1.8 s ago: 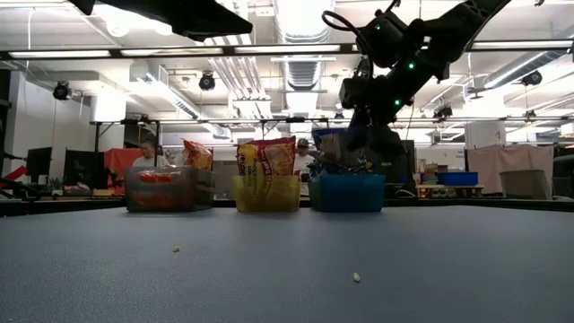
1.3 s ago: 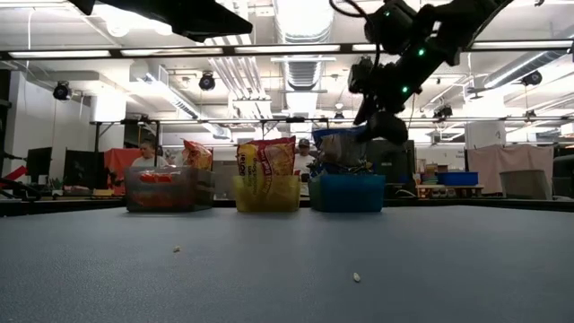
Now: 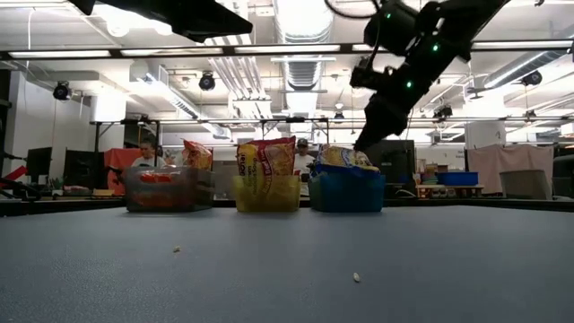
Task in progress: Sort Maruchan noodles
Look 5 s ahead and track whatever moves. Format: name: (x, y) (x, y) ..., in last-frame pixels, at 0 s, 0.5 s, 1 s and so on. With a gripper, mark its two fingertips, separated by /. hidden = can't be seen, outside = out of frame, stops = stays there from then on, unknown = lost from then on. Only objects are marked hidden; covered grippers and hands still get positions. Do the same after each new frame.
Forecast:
robot's right gripper: (355, 148)/(355, 148) (364, 160)/(364, 160) (373, 167)/(373, 167) (371, 176)/(371, 175) (372, 168)/(372, 168) (363, 159)/(363, 159) (344, 161)/(344, 161) (342, 158)/(342, 158) (335, 142)/(336, 142) (336, 136)/(337, 136) (331, 139)/(331, 139)

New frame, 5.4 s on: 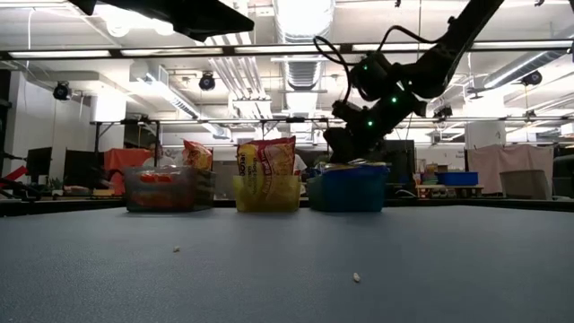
robot's left gripper: (251, 26)/(251, 26) (250, 28)/(250, 28) (193, 28)/(193, 28) (161, 29)/(161, 29) (148, 36)/(148, 36) (138, 44)/(138, 44) (139, 50)/(139, 50) (139, 49)/(139, 49) (140, 56)/(140, 56) stops
robot's right gripper: (332, 169)/(332, 169) (337, 131)/(337, 131) (360, 109)/(360, 109) (390, 102)/(390, 102) (410, 95)/(410, 96) (418, 91)/(418, 91) (413, 94)/(413, 94) (395, 119)/(395, 119) (370, 156)/(370, 156) (357, 165)/(357, 165) (359, 158)/(359, 158)

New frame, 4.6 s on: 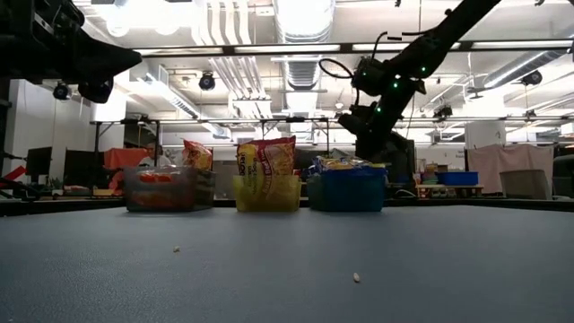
robot's left gripper: (140, 59)/(140, 59) (139, 66)/(139, 66) (139, 67)/(139, 67) (139, 68)/(139, 68) (145, 76)/(145, 76) stops
robot's right gripper: (355, 162)/(355, 162) (360, 150)/(360, 150) (390, 105)/(390, 105) (431, 75)/(431, 75) (441, 80)/(441, 80) (442, 100)/(442, 100) stops

